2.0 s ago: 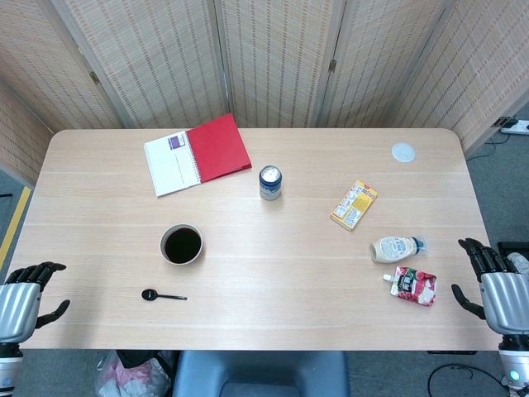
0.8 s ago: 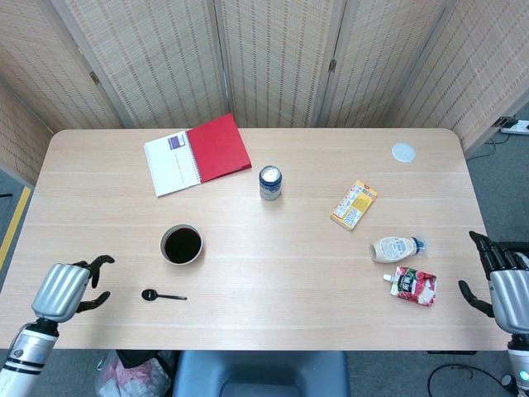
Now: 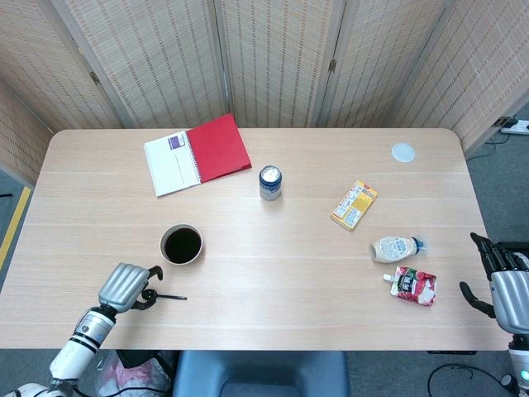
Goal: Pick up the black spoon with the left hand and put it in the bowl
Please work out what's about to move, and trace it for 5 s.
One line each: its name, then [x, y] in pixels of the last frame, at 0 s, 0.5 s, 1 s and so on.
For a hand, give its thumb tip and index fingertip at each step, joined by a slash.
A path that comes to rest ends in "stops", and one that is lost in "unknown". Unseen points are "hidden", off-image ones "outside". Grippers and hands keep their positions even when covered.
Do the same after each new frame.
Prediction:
black spoon: [163, 295] [163, 295] [163, 295] [163, 295] [163, 295] [163, 295] [163, 296] [164, 296] [162, 294] [158, 288] [174, 273]
left robot hand: [155, 299]/[161, 280] [165, 302]/[169, 287] [168, 301]/[171, 289] [170, 300]/[173, 290] [172, 301]/[175, 292] [175, 303]/[178, 295] [176, 304]/[179, 297] [176, 304]/[179, 298] [175, 301]/[176, 294] [169, 292]/[170, 286] [186, 274]/[186, 268]
right robot hand: [462, 283]/[471, 233] [465, 285]/[476, 236] [466, 286]/[477, 236] [470, 287]/[482, 238] [474, 288]/[487, 239] [479, 289]/[491, 241] [479, 289]/[491, 241] [479, 291]/[493, 241] [479, 292]/[493, 242] [479, 290]/[492, 241] [484, 286]/[497, 236]

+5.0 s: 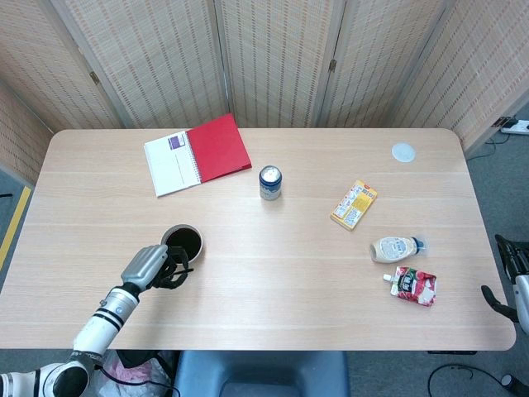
black spoon: [174, 273] [198, 250] [192, 242] [183, 246] [194, 244] [179, 241] [187, 246] [187, 240] [183, 246] [187, 244] [179, 239]
left robot hand: [186, 274]/[186, 268] [211, 249]/[211, 243] [203, 241]/[203, 236] [195, 245]/[194, 240] [207, 242]/[206, 237] [192, 238]/[191, 233] [198, 246]/[198, 240] [197, 238]/[196, 233] [192, 246]/[191, 240] [198, 244]/[196, 239] [189, 238]/[188, 232]

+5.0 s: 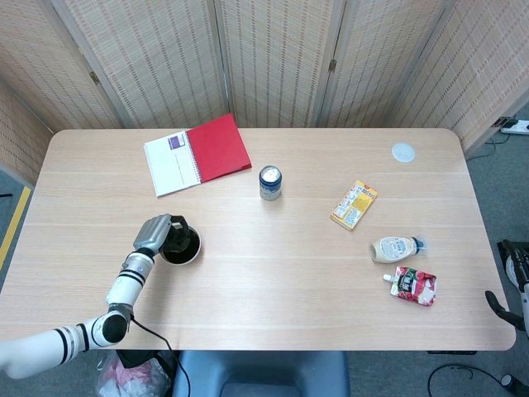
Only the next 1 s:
black spoon: [179, 239] [189, 240] [188, 240]
left robot hand: [189, 238]/[188, 232] [188, 245]/[190, 221] [150, 235]/[145, 196]

